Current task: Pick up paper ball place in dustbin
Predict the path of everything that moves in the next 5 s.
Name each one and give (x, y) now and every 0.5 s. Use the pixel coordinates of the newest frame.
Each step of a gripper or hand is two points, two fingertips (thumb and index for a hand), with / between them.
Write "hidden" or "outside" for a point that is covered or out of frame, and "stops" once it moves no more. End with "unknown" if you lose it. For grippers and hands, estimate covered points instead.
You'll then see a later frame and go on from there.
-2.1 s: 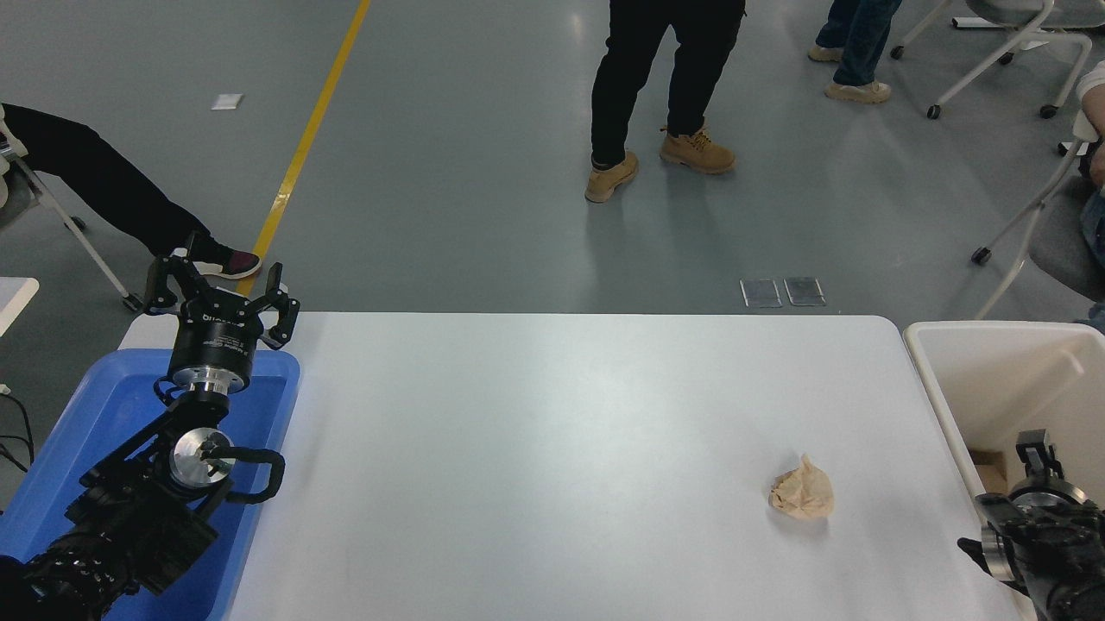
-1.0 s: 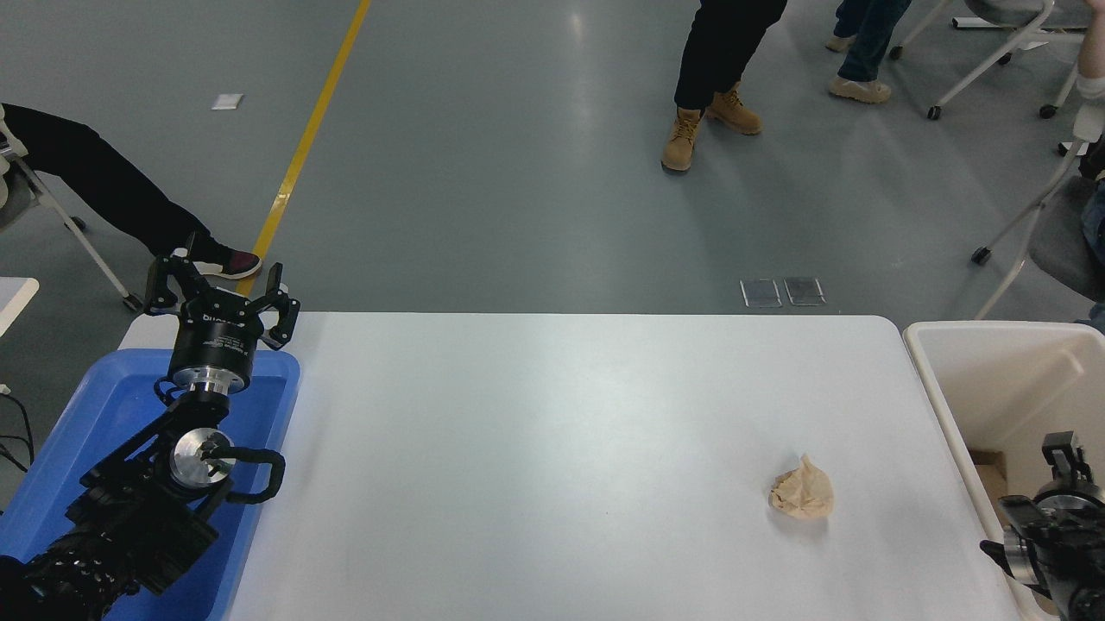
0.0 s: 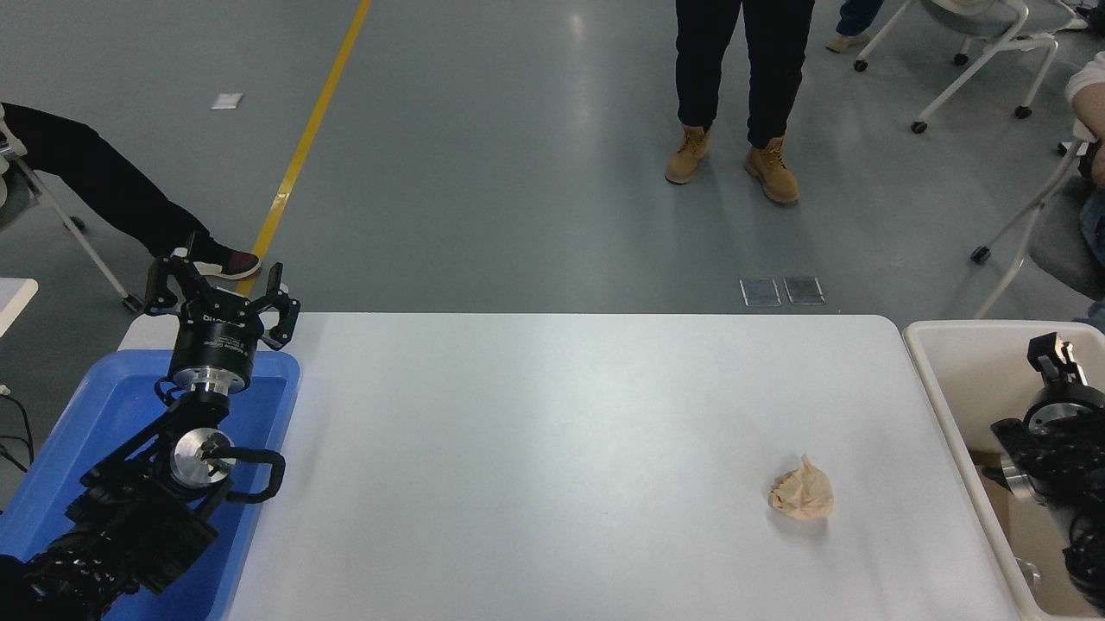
crumpled brown paper ball: (801, 492) (801, 492) (801, 492) (801, 492) (801, 492) (801, 492) (804, 484) (810, 443) (844, 354) (882, 252) (918, 164)
human hand on the left: outside outside (711, 5)/(715, 16) (675, 33)/(666, 46) (651, 57)/(642, 69) (651, 59)/(642, 71) outside outside outside (636, 21)/(629, 37) (600, 39)/(591, 51)
human hand on the right: outside (824, 9)/(824, 22) (808, 61)/(812, 78) (816, 48)/(817, 63) (823, 38)/(822, 52) (821, 50)/(823, 65) (806, 41)/(810, 59) outside outside (804, 28)/(809, 44) (800, 38)/(802, 52)
robot's right gripper: (1058, 340)/(1095, 403) (877, 249)/(934, 286) (794, 317)/(859, 331) (807, 426)/(879, 436) (771, 454)/(840, 470) (765, 475)/(832, 494) (795, 495)/(798, 495) (806, 461)/(806, 461) (849, 366)/(849, 366) (895, 232)/(895, 232) (922, 174)/(922, 174)

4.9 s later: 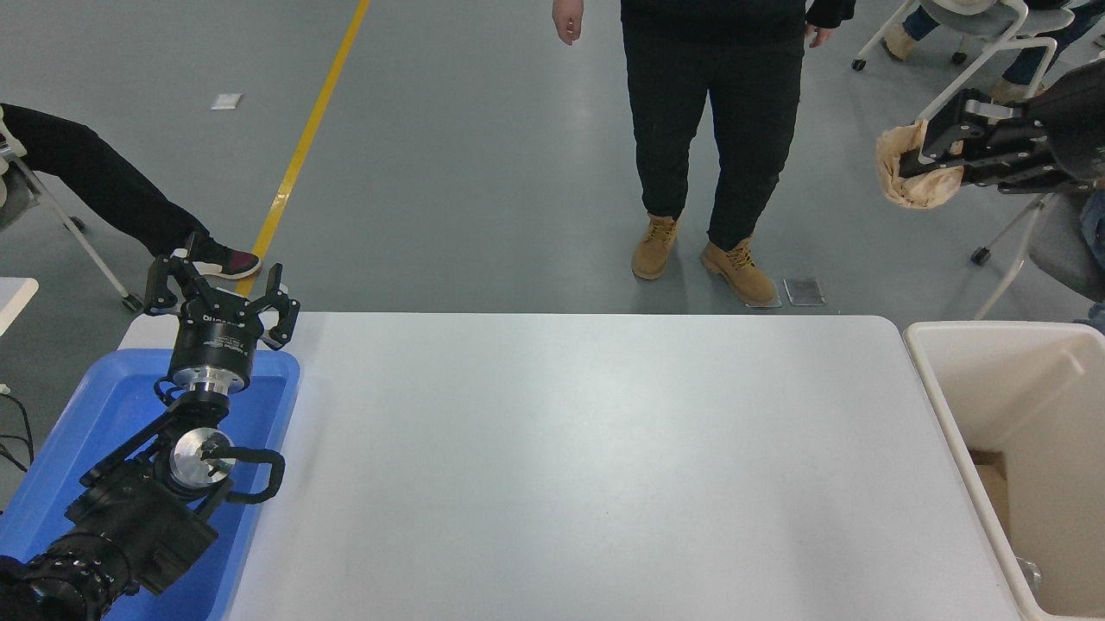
crumpled brown paper ball: (917, 166) (924, 157) (924, 157) (1044, 138) hidden hidden hidden (1083, 492) hidden hidden hidden
human hand on the left: (578, 35)/(570, 45) (686, 58)/(679, 77) (618, 45)/(606, 59) (654, 51)/(645, 66) (656, 51)/(647, 66) (659, 56)/(652, 70) (667, 64)/(660, 79) (661, 68)/(653, 82) (731, 62)/(724, 79) (768, 36)/(759, 50) (815, 17)/(806, 28)
human hand on the right: (808, 35)/(812, 48) (765, 50)/(765, 69) (810, 40)/(807, 52) (815, 50)/(814, 65) (809, 56)/(809, 72) (811, 60)/(810, 73) (816, 53)/(814, 66) (809, 39)/(808, 54) (807, 12)/(806, 25) outside outside
robot's right gripper: (920, 178)/(920, 178) (925, 169)/(925, 169) (925, 168)/(925, 168) (1037, 138)/(1037, 138) outside outside outside (1093, 456)/outside (1099, 437)/outside (1042, 307)/(1084, 366) (907, 221)/(970, 260)

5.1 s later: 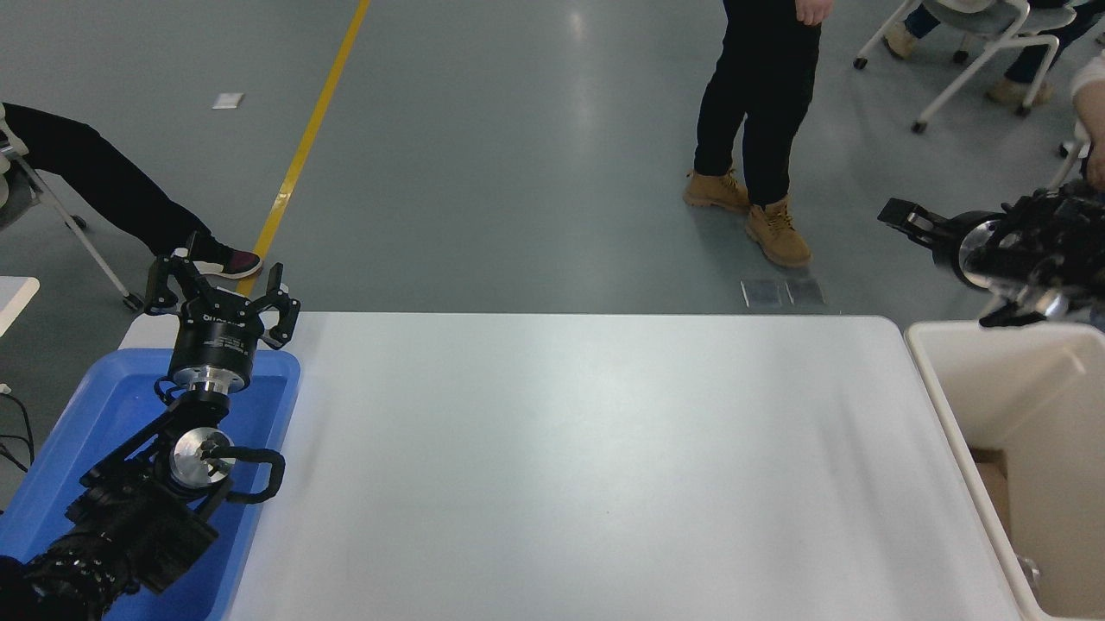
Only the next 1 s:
human hand on the left: (825, 14)/(817, 24) (830, 50)/(822, 63) (795, 42)/(783, 55)
robot's right gripper: (888, 220)/(954, 255) (831, 263)/(911, 291) (811, 302)/(901, 322)

